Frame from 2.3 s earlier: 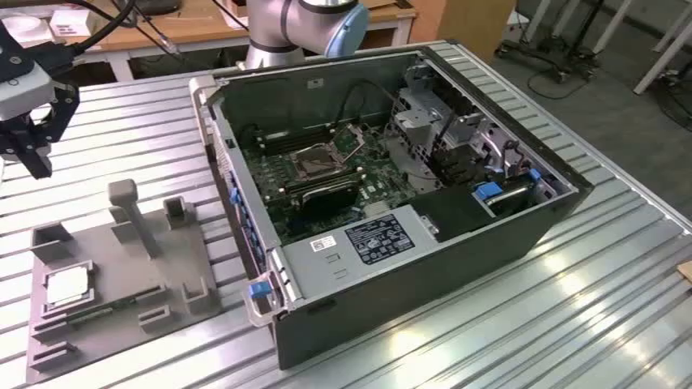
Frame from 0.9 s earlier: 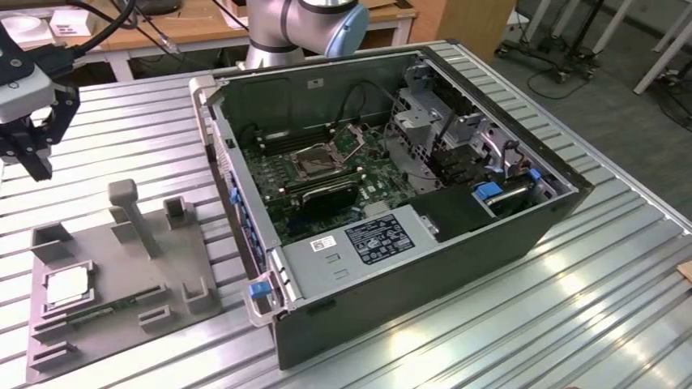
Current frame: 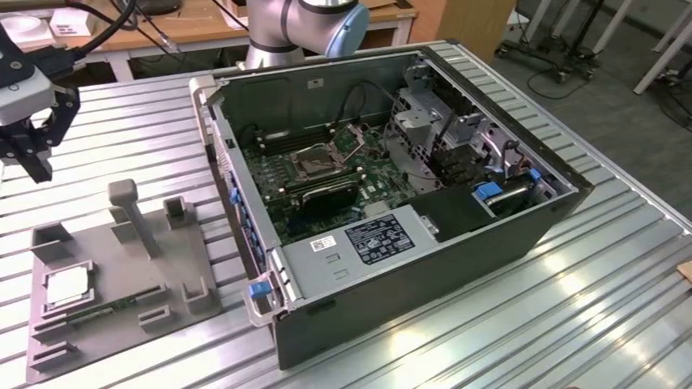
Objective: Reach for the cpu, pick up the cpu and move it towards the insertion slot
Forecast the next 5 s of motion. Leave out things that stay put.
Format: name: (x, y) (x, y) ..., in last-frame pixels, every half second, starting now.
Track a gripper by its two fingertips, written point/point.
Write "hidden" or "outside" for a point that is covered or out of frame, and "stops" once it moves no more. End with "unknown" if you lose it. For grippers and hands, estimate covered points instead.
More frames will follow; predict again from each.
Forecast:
robot gripper: (40, 182)/(48, 179) (40, 186)/(48, 184) (39, 190)/(47, 188) (37, 192)/(44, 190) (35, 194)/(43, 192) (34, 195)/(42, 193) (33, 196)/(41, 194) (31, 197)/(39, 195) (27, 199)/(36, 197) (22, 202)/(30, 199) (13, 207)/(21, 204)

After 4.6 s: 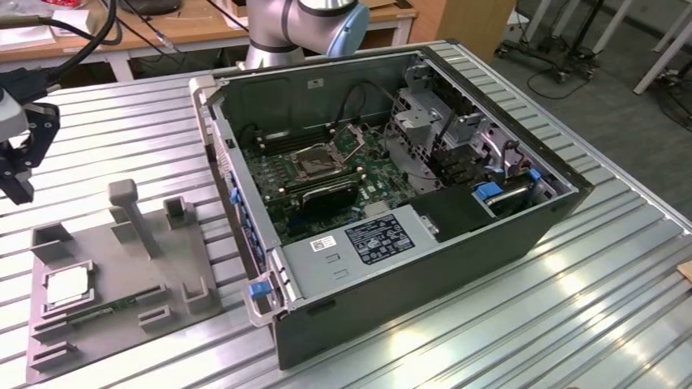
robot gripper: (21, 203)/(29, 200) (11, 209)/(19, 205) (8, 212)/(17, 210) (8, 214)/(17, 212) (9, 215)/(17, 213) (10, 216)/(18, 214) stops

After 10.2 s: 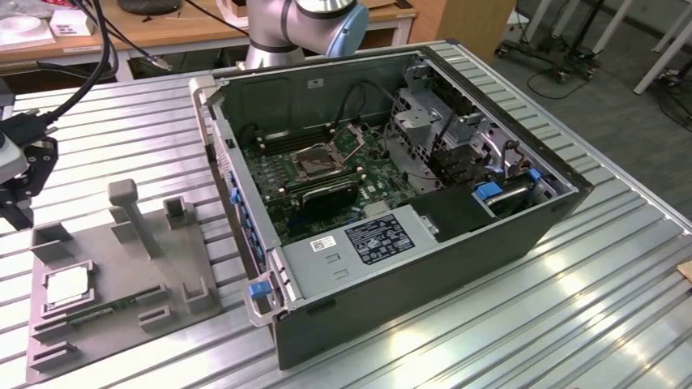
robot gripper: (21, 228)/(29, 226) (22, 229)/(30, 227) (23, 230)/(31, 227) (23, 230)/(31, 227) (25, 232)/(33, 228) (27, 235)/(35, 232) (29, 239)/(38, 236) (30, 241)/(38, 238) (30, 243)/(39, 240) stops

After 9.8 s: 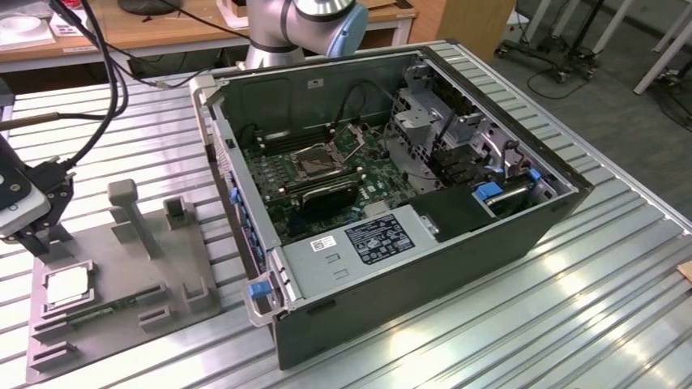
robot gripper: (37, 255)/(45, 252) (37, 255)/(46, 252) (38, 255)/(47, 252) (38, 256)/(47, 253) (39, 258)/(48, 254) (42, 261)/(51, 257) (45, 263)/(53, 260) (45, 264)/(54, 260) stops

